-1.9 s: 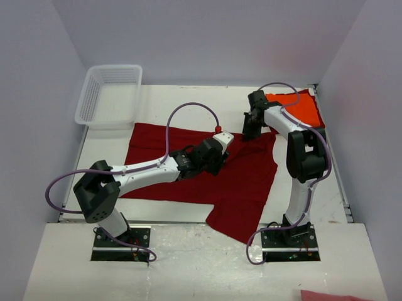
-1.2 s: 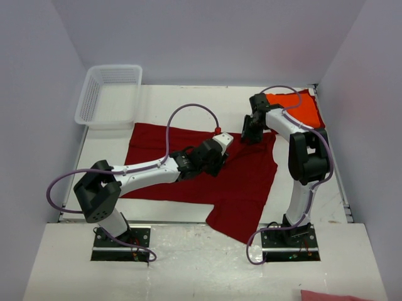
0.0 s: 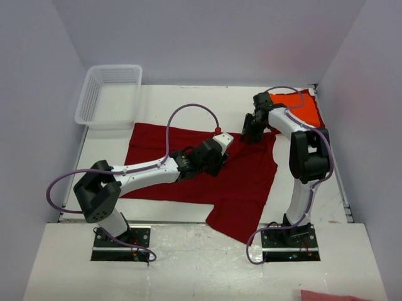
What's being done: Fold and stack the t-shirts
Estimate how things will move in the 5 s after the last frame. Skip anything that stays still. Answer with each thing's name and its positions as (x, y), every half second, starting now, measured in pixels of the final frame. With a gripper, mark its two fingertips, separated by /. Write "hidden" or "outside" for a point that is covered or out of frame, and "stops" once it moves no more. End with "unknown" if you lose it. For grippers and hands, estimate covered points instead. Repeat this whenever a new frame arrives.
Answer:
robot's left gripper: (210, 160)/(219, 166) (210, 158)/(219, 165) (211, 161)/(220, 168) (211, 167)/(220, 173) (220, 167)/(228, 173) (228, 168)/(234, 173) (230, 164)/(236, 169) (227, 163)/(231, 166) (228, 164)/(228, 164) (221, 167)/(221, 167) (216, 178)/(216, 178)
robot's right gripper: (241, 140)/(248, 143) (241, 145)/(244, 146) (245, 143)/(245, 143) (247, 136)/(247, 136) (245, 142)/(245, 142) (245, 142)/(245, 142) (244, 142)/(244, 142) (244, 144)/(244, 144) (244, 145)/(244, 145) (246, 154)/(246, 154) (248, 166)/(248, 166)

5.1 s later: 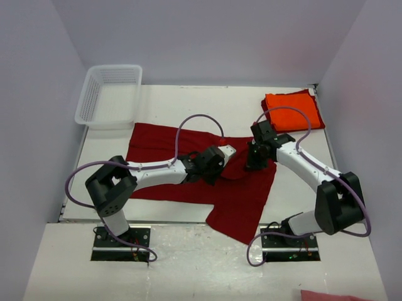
dark red t-shirt: (205, 174) (205, 174) (205, 174) (205, 174) (205, 174) (205, 174) (207, 172) (212, 170) stops
robot's left gripper: (216, 178)/(216, 178) (214, 176)/(216, 179) (205, 161)/(217, 170) (194, 146)/(207, 152) (198, 146)/(211, 152) (201, 144)/(213, 150) (202, 149)/(214, 155) (199, 152)/(212, 157) (187, 155)/(200, 159) (181, 149)/(195, 153) (178, 150)/(192, 154)
robot's right gripper: (247, 169)/(247, 169) (245, 184)/(247, 185) (246, 159)/(261, 162) (263, 137)/(268, 138) (264, 137)/(272, 139) (264, 139)/(265, 139) (270, 137)/(270, 137) (278, 135)/(278, 135) (280, 129)/(290, 132) (251, 169)/(261, 170) (245, 220)/(254, 219)

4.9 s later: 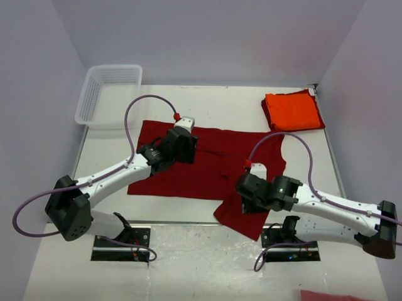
robot's left gripper: (179, 150)/(193, 154) (176, 150)/(190, 153) (176, 152)/(190, 155) (175, 153)/(190, 157) (175, 154)/(189, 157) (175, 155)/(189, 159) (176, 156)/(190, 160) (175, 157)/(189, 161) (160, 161)/(174, 161) (132, 170)/(148, 165) (131, 191)/(142, 182)
robot's right gripper: (243, 209)/(253, 208) (249, 229)/(258, 228) (244, 235)/(255, 235) (248, 239)/(256, 239) (250, 239)/(250, 239) (248, 240)/(255, 240) (248, 240)/(251, 240) (247, 237)/(247, 237) (249, 217)/(249, 217) (249, 209)/(249, 209) (251, 209)/(251, 209)

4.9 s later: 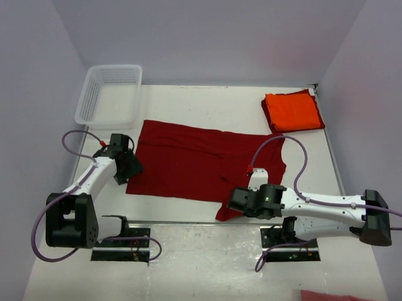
dark red t-shirt: (210, 167) (210, 167) (210, 167) (210, 167) (210, 167) (210, 165) (209, 158) (209, 154) stops
robot's left gripper: (128, 181)/(140, 173) (127, 193)/(139, 182) (124, 196)/(134, 188) (127, 195)/(134, 190) (130, 189)/(130, 189) (131, 180)/(131, 180) (130, 160)/(130, 160) (134, 149)/(134, 149) (138, 139)/(138, 139) (140, 137)/(140, 137) (141, 134)/(141, 134)
robot's right gripper: (250, 209)/(250, 209) (250, 208)/(250, 208) (250, 209)/(250, 209) (251, 209)/(251, 209) (256, 210)/(256, 210) (261, 192)/(261, 192) (272, 172)/(272, 172) (272, 161)/(272, 161) (271, 153)/(271, 153) (269, 145)/(269, 145) (267, 142)/(267, 142)

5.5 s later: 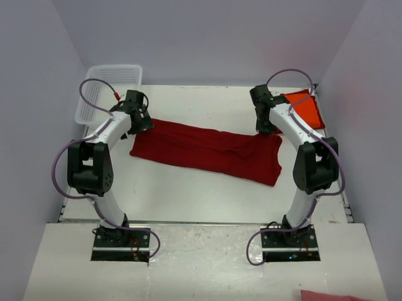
robot's left gripper: (128, 136)/(147, 129) (145, 129)/(164, 124) (147, 135)/(167, 131) (149, 132)/(168, 128) (147, 127)/(167, 123) (148, 132)/(167, 129) (148, 132)/(167, 129) (148, 133)/(167, 129) (148, 133)/(168, 129) (151, 135)/(171, 132) (163, 134)/(163, 134)
robot's right gripper: (268, 134)/(268, 134) (267, 134)/(267, 134) (265, 124)/(275, 126) (240, 142)/(249, 143) (238, 152)/(245, 154) (239, 154)/(247, 156) (240, 155)/(244, 156) (241, 154)/(241, 154) (231, 126)/(237, 127) (234, 128)/(252, 129) (246, 152)/(246, 152)

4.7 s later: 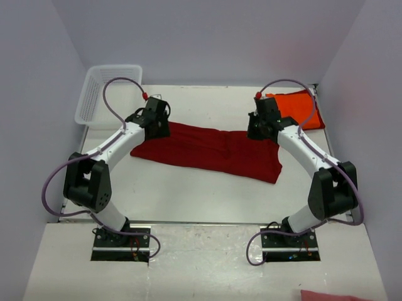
dark red t-shirt: (207, 149) (207, 149) (206, 149) (201, 149) (196, 156) (196, 151) (196, 151) (196, 151) (196, 151) (198, 146) (188, 134)
robot's left gripper: (156, 135)/(165, 134) (166, 131)/(166, 131) (160, 140)/(160, 140) (153, 143)/(153, 143) (152, 164)/(152, 164) (163, 180)/(163, 180) (159, 148)/(159, 148) (179, 144)/(179, 144) (221, 141)/(221, 141) (229, 142)/(229, 142) (209, 113)/(209, 113)
robot's right gripper: (247, 136)/(247, 136) (245, 156)/(245, 156) (240, 167)/(240, 167) (238, 164)/(238, 164) (236, 160)/(236, 160) (237, 139)/(237, 139) (237, 111)/(237, 111) (232, 148)/(232, 148) (244, 168)/(244, 168) (252, 172)/(252, 172) (245, 184)/(245, 184)

